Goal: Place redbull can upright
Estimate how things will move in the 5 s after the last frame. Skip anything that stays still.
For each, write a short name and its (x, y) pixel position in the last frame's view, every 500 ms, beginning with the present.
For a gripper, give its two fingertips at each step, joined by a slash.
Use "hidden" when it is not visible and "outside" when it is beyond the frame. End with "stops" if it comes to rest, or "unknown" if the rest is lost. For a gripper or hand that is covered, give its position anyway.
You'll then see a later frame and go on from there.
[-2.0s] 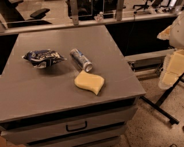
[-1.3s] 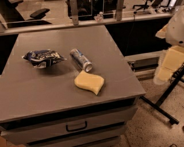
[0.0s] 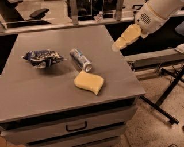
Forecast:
silver and blue Red Bull can: (81, 60) (81, 60) (81, 60) (81, 60) (81, 60) (81, 60) (81, 60) (81, 60) (81, 60) (78, 49) (78, 35)
robot gripper with yellow fingers: (114, 49)/(143, 37) (106, 41)/(137, 32) (96, 40)/(128, 33) (85, 42)/(117, 37) (74, 44)/(106, 40) (67, 52)/(99, 46) (62, 55)/(94, 48) (63, 58)/(91, 50) (69, 58)/(85, 53) (67, 45)/(80, 39) (66, 29)/(78, 24)

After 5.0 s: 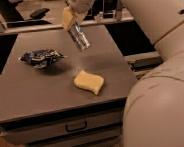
silver and blue Red Bull can: (78, 35) (75, 41) (80, 45) (87, 40) (90, 36) (91, 32) (92, 32) (93, 38) (92, 43) (91, 43) (90, 43)
robot gripper with yellow fingers: (66, 29)/(78, 24) (64, 33)/(74, 28) (71, 37)/(79, 31) (80, 34)/(86, 26) (83, 29)/(89, 22) (85, 26)/(91, 19) (86, 25)/(92, 18) (87, 33)/(94, 25) (87, 39)/(94, 30) (86, 39)/(93, 30) (84, 39)/(92, 30)

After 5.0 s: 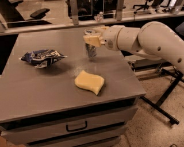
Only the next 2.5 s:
silver and blue Red Bull can: (90, 43) (90, 49) (91, 51) stops
robot gripper with yellow fingers: (84, 39)/(92, 30) (84, 43)/(92, 35) (84, 48)/(99, 36) (85, 52)/(110, 35) (86, 57)/(121, 34) (96, 62)/(136, 38)

